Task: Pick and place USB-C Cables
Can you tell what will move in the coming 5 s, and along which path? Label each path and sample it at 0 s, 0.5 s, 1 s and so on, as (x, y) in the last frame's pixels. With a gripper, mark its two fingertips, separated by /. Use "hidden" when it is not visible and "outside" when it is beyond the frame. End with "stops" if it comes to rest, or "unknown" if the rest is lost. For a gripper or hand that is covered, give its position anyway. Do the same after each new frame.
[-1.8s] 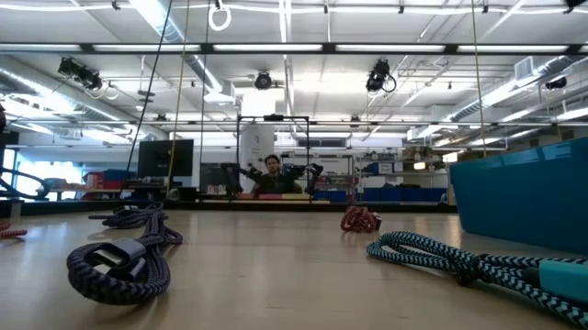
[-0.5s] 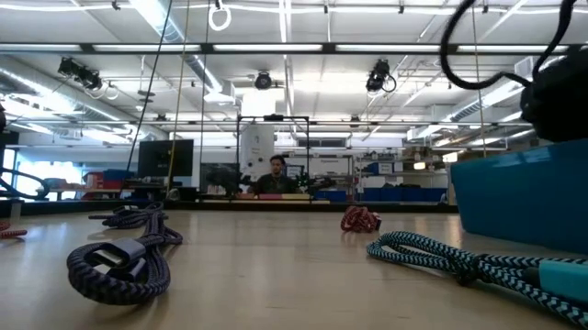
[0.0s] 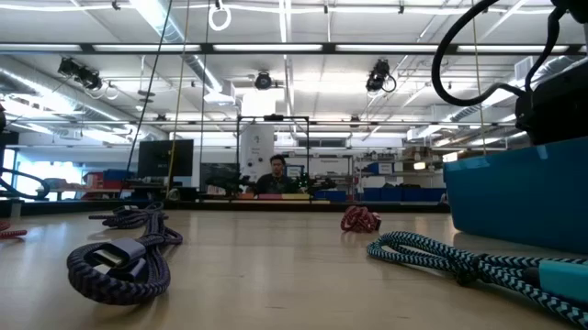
purple braided cable: (130, 216) (130, 216) (130, 216) (130, 216) (130, 216) (130, 216) (130, 216) (140, 217) (159, 201) (192, 119) (224, 37)
robot's left gripper: outside outside (239, 62)/(241, 60) (237, 132)/(240, 131) (139, 141)/(142, 142) (124, 172)/(129, 173) (127, 180)/(157, 183) (102, 222)/(139, 225) (131, 230)/(162, 229) (177, 212)/(179, 212) (248, 40)/(249, 39)
robot's right gripper: outside (541, 137)/(569, 155) outside outside outside outside outside outside outside outside outside

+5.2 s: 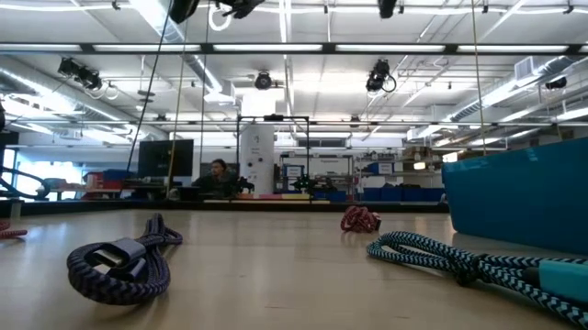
purple braided cable: (237, 5) hidden hidden hidden (285, 20) (340, 17) (400, 12) hidden (570, 79) (565, 134) (556, 141)
robot's left gripper: (250, 9)/(251, 8) outside outside outside outside outside (252, 15)/(256, 6) (249, 29)/(253, 22) (245, 33)/(250, 27) stops
robot's right gripper: outside outside outside outside outside (309, 16)/(309, 18) outside outside/(508, 0) outside outside outside

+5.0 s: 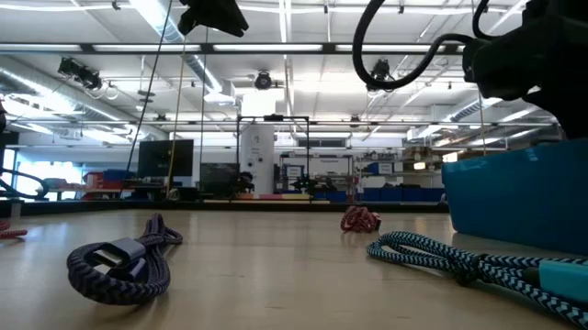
purple braided cable: (556, 141) (528, 125) (549, 129) hidden hidden hidden hidden hidden hidden hidden hidden
red braided cable: (360, 220) (360, 220) (360, 220) (360, 220) (360, 220) (360, 220) (360, 220) (360, 220) (360, 220) (358, 216) (354, 207)
robot's right gripper: outside (546, 136)/(558, 137) (585, 159)/outside outside outside (530, 145)/(551, 157) (412, 100)/(428, 114) (349, 129)/(372, 141) (358, 164)/(386, 177) (344, 201)/(372, 217) (347, 219)/(364, 228)

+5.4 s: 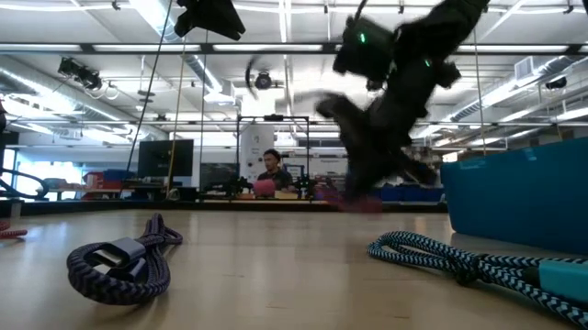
red braided cable: (350, 200) (420, 72) (519, 57) hidden hidden hidden hidden hidden hidden hidden hidden
robot's left gripper: (240, 39)/(244, 33) (240, 39)/(244, 33) (240, 39)/(244, 33) (240, 39)/(244, 33) (240, 39)/(244, 33) (240, 39)/(244, 33) (245, 43)/(250, 37) (314, 79)/(318, 70) (379, 88)/(383, 82) (359, 97)/(365, 87) (302, 109)/(307, 102)
robot's right gripper: (341, 194)/(343, 195) (384, 38)/(385, 39) (583, 3)/(586, 4) outside outside outside (502, 99)/(536, 117) outside outside outside/(451, 20) (546, 87)/(544, 97)

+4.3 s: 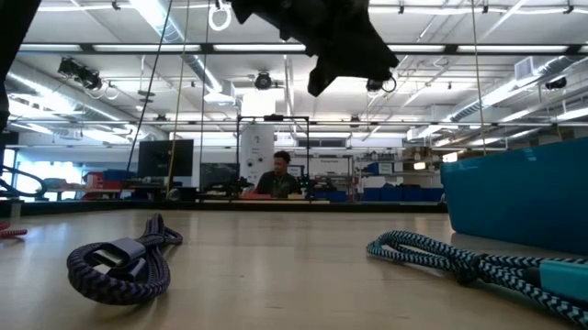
teal plastic bin: (524, 194) (524, 194) (524, 194) (524, 194) (524, 194) (515, 188) (465, 187) (333, 170) (311, 179) (311, 184) (293, 189)
purple braided cable: (125, 262) (125, 262) (125, 262) (125, 262) (125, 262) (125, 262) (114, 263) stops
teal braided cable: (492, 270) (492, 270) (492, 270) (492, 270) (492, 270) (450, 279) (378, 285) (363, 285) stops
robot's left gripper: (388, 75)/(394, 63) (307, 121)/(313, 114) (281, 81)/(286, 74) (253, 50)/(257, 42) (245, 57)/(250, 50) (246, 57)/(250, 50) (245, 57)/(250, 50) (240, 60)/(245, 54) stops
robot's right gripper: outside (524, 66)/(527, 79) (503, 113)/(498, 121) (487, 155)/(476, 163) (488, 174)/(477, 185) (494, 207)/(492, 209) (423, 194)/(423, 194) (359, 172)/(360, 172) (372, 177)/(372, 178) (387, 178)/(387, 178) (382, 211)/(382, 211)

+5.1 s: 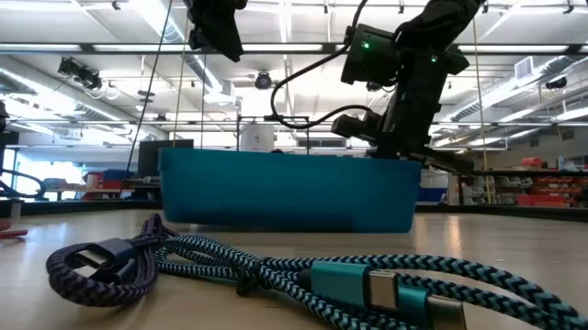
red braided cable: (7, 231) (7, 231) (7, 231) (7, 231) (7, 231) (7, 231) (7, 231) (7, 231) (19, 229) (34, 203) (113, 107)
robot's left gripper: (238, 61)/(242, 55) (238, 61)/(242, 55) (238, 61)/(241, 55) (217, 70)/(221, 65) (142, 87)/(154, 85) outside/(14, 81) outside/(9, 159) outside outside outside (134, 86)/(136, 86)
robot's right gripper: (380, 207)/(381, 207) (365, 195)/(376, 199) (354, 157)/(368, 165) (363, 67)/(370, 78) outside outside outside stops

